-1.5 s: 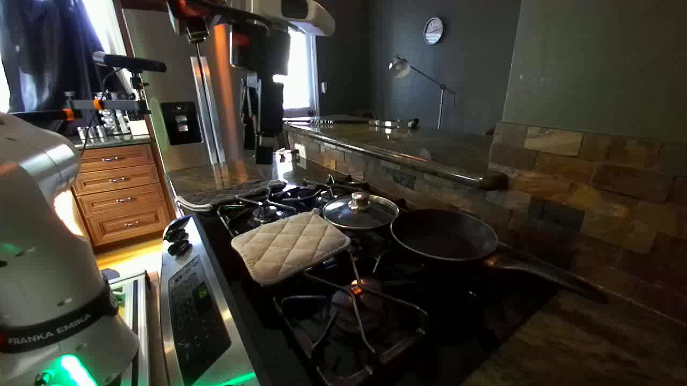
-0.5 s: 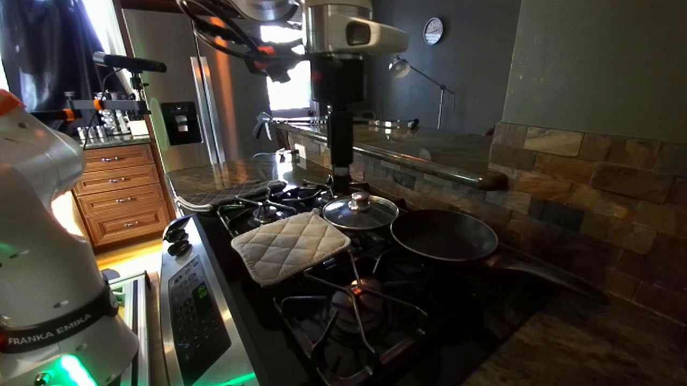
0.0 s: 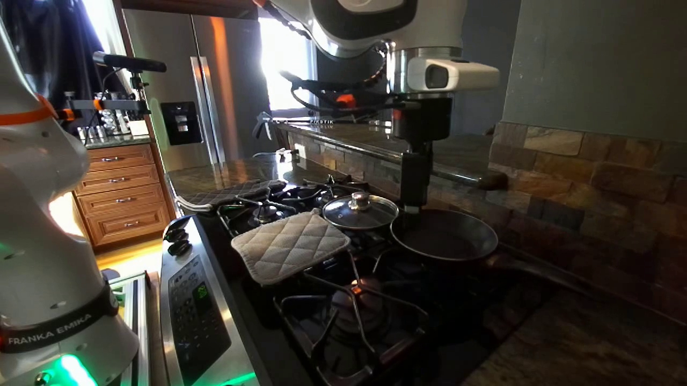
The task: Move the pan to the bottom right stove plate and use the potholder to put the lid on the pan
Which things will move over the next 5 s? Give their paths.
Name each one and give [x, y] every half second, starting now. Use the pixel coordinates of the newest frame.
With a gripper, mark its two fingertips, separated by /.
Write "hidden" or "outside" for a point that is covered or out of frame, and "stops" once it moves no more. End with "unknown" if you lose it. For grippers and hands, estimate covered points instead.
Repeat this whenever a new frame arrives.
gripper: [414, 229]/[420, 207] [460, 246]/[480, 225] [487, 257]/[508, 236] [486, 258]/[506, 237] [483, 266]/[500, 246] [484, 274]/[498, 253] [490, 272]/[505, 250] [492, 275]/[508, 253] [501, 278]/[513, 260] stops

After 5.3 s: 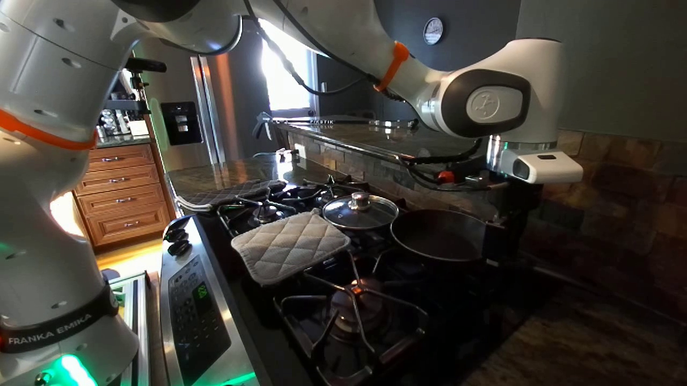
black frying pan: [462, 243] [461, 242] [461, 240] [461, 241] [462, 243] [462, 243] [462, 243] [462, 243] [460, 244] [456, 245] [444, 250]
gripper: [494, 277]/[509, 258] [495, 279]/[502, 268] [497, 278]/[498, 277] [496, 284]/[502, 275] [493, 285]/[505, 268] [498, 278]/[508, 263] [500, 276]/[507, 263] [497, 273]/[509, 252] [495, 273]/[501, 262] [496, 275]/[500, 264] [486, 280]/[488, 267]

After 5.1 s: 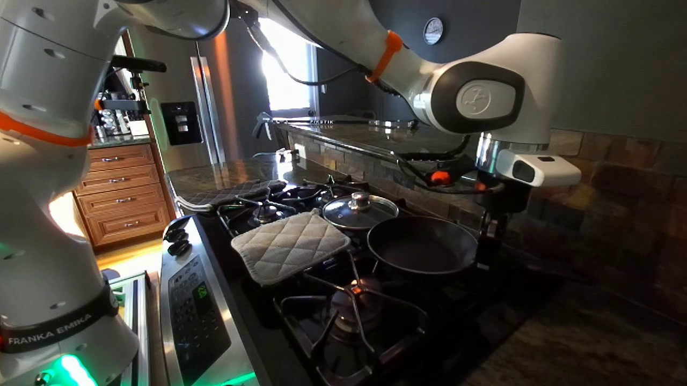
black frying pan: [442, 251] [421, 255] [399, 260] [387, 267] [382, 272] stops
gripper: [482, 280]/[485, 267] [464, 281]/[466, 267] [444, 283]/[444, 267] [434, 292]/[435, 274] [429, 301]/[431, 283] [430, 303]/[432, 283] [433, 301]/[436, 265] [415, 255]/[417, 224] [336, 216]/[334, 199] [327, 214]/[324, 198] [293, 218]/[290, 198]

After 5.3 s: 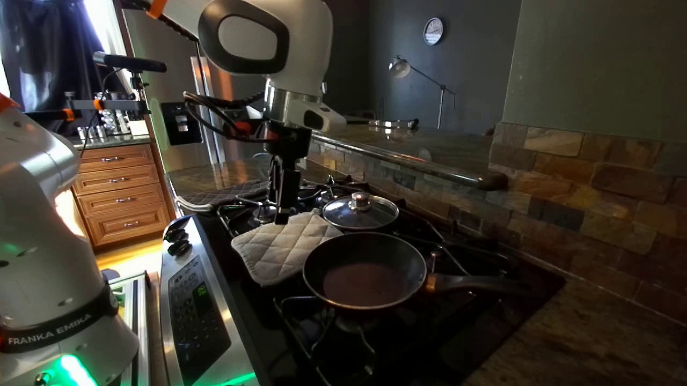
beige quilted potholder: [290, 246] [290, 246] [290, 246] [290, 246] [290, 246] [291, 245] [291, 243] [301, 229] [320, 205] [344, 194] [358, 196]
gripper: [282, 223]/[274, 202] [292, 223]/[276, 207] [290, 226]/[272, 212] [296, 241]/[279, 226] [295, 251]/[284, 238] [295, 248]/[292, 244] [294, 242]/[292, 240] [302, 221]/[299, 219] [320, 196]/[318, 195] [346, 181]/[343, 180] [360, 188]/[357, 187]

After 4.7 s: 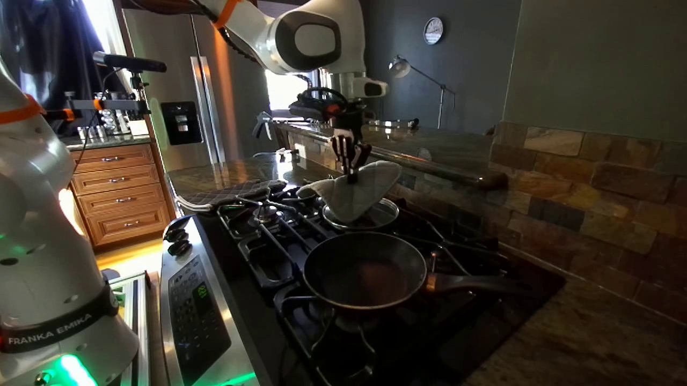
beige quilted potholder: [352, 192] [360, 197] [361, 199] [361, 204] stops
gripper: [353, 183]/[350, 182] [361, 189]/[359, 188] [363, 191]/[358, 189] [369, 191]/[353, 183] [366, 190]/[344, 180] [363, 196]/[342, 186] [368, 197]/[346, 188] stops

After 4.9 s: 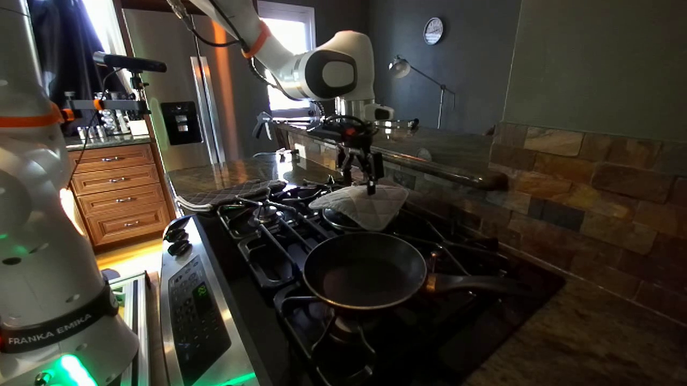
gripper: [371, 194]/[349, 186] [374, 198]/[351, 190] [370, 202]/[355, 196] [371, 202]/[356, 196] [371, 203]/[349, 195] [368, 204]/[346, 195] [368, 205]/[347, 196] [365, 204]/[351, 198] stops

